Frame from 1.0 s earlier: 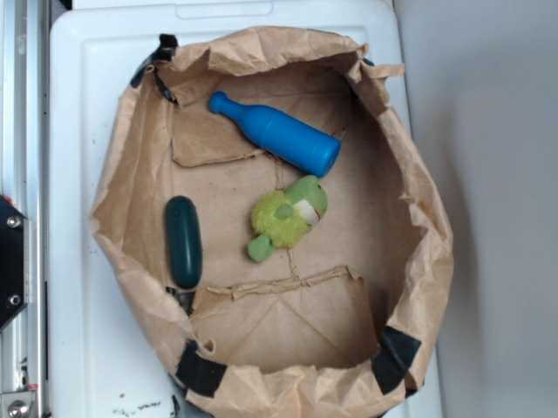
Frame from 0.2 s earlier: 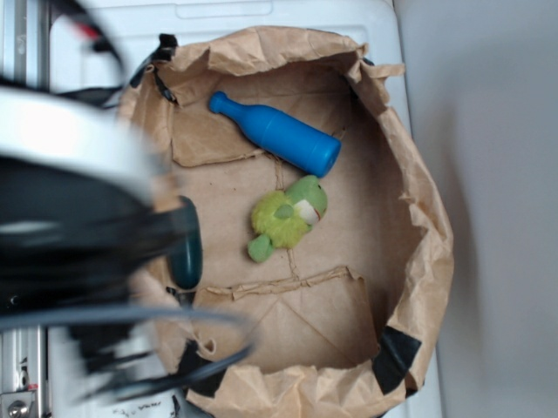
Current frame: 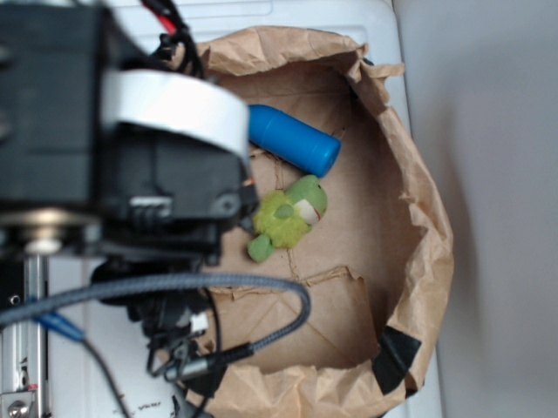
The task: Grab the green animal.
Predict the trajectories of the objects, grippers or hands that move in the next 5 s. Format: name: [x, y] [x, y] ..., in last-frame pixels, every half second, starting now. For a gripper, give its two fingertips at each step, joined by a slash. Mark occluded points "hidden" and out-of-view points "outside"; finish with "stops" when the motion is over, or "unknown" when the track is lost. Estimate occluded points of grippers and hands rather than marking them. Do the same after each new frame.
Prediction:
green plush animal: [287, 216] [287, 216] [287, 216] hidden [285, 213] [279, 202] hidden hidden hidden hidden [277, 205]
black robot gripper: [161, 161]/[170, 266] [160, 161]/[169, 266] [201, 165]/[212, 267] [290, 181]/[303, 271] [305, 185]/[323, 266] [277, 167]/[295, 244] [266, 174]/[282, 246] [263, 173]/[281, 248] [260, 172]/[279, 251] [265, 164]/[283, 245] [269, 167]/[288, 235]

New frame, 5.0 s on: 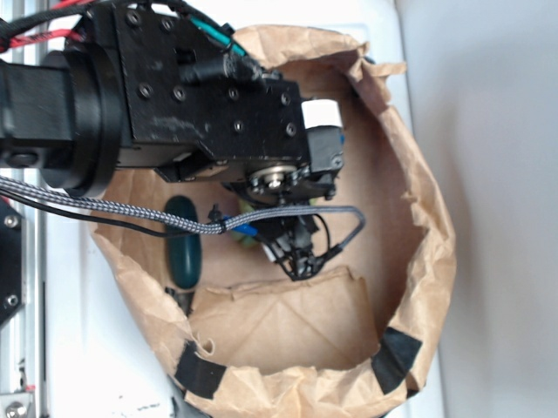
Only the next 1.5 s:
green plush animal: [277, 205] [278, 206] [279, 214] [281, 223]
black robot gripper: [269, 167]/[288, 235] [271, 187]/[287, 225] [272, 194]/[289, 234] [273, 201]/[291, 244]

